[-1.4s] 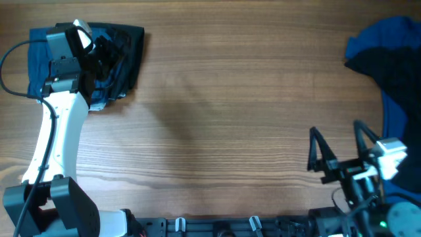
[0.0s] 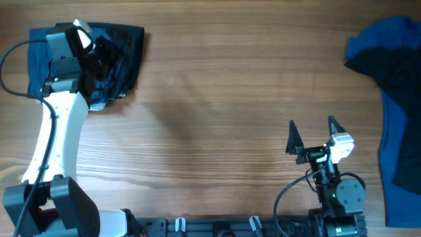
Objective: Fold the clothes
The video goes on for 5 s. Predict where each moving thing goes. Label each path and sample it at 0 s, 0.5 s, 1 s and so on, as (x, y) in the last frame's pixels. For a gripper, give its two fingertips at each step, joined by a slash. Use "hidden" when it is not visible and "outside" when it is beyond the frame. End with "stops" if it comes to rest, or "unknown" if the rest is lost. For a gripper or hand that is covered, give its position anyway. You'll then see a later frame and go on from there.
robot's left gripper: (112, 58)/(130, 36) (112, 58)/(130, 36) (112, 58)/(130, 36) (113, 60)/(130, 37) (98, 69)/(118, 47) (115, 126)/(136, 111) (110, 125)/(132, 116) (109, 122)/(137, 118) (114, 126)/(144, 124) (116, 123)/(152, 129) (116, 123)/(152, 129)

